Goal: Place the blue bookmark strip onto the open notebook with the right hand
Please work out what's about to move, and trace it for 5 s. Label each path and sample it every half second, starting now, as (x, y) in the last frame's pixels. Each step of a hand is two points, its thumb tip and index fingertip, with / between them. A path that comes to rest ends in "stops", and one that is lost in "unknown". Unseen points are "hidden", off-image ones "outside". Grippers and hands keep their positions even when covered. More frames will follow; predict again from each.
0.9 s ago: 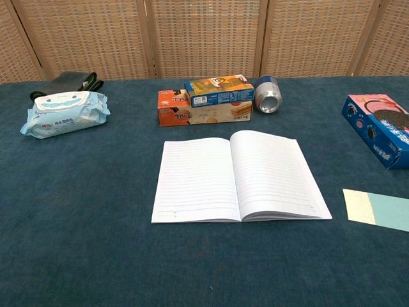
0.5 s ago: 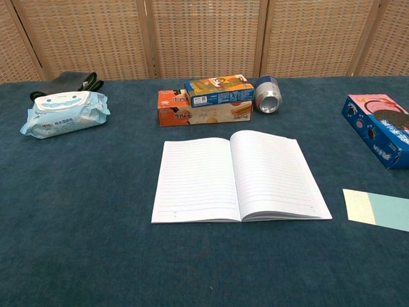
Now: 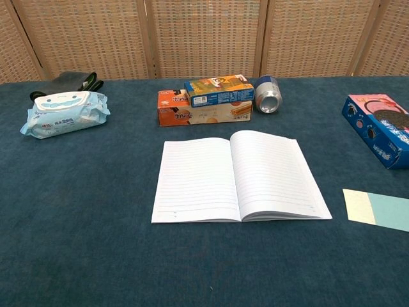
blue and cream bookmark: (406, 214) (406, 214) (406, 214) (406, 214) (406, 214) (406, 213) (406, 194) (385, 140) (309, 114) (238, 125) (218, 149)
right robot hand: outside outside (408, 219)/(401, 185) (408, 228)/(402, 190) (408, 233)/(403, 193) (408, 232)/(404, 196) (408, 215)/(401, 177) (395, 159)/(374, 124) (327, 128)/(296, 102) (263, 131)/(226, 113) (242, 143)/(201, 136)

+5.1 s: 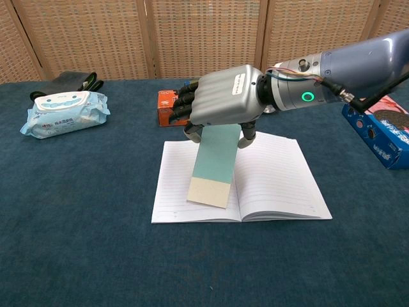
blue and cream bookmark: (216, 155) (224, 161) (220, 169) (216, 178) stops
right robot hand: (240, 146)/(198, 141) (246, 147)/(204, 147) (246, 135)/(189, 138) (246, 115)/(184, 118) (248, 132)/(202, 136) (246, 172)/(202, 174) (240, 182)/(200, 184) (247, 184)/(208, 187) (253, 185)/(210, 184) (254, 184)/(212, 184) (247, 165)/(204, 165)

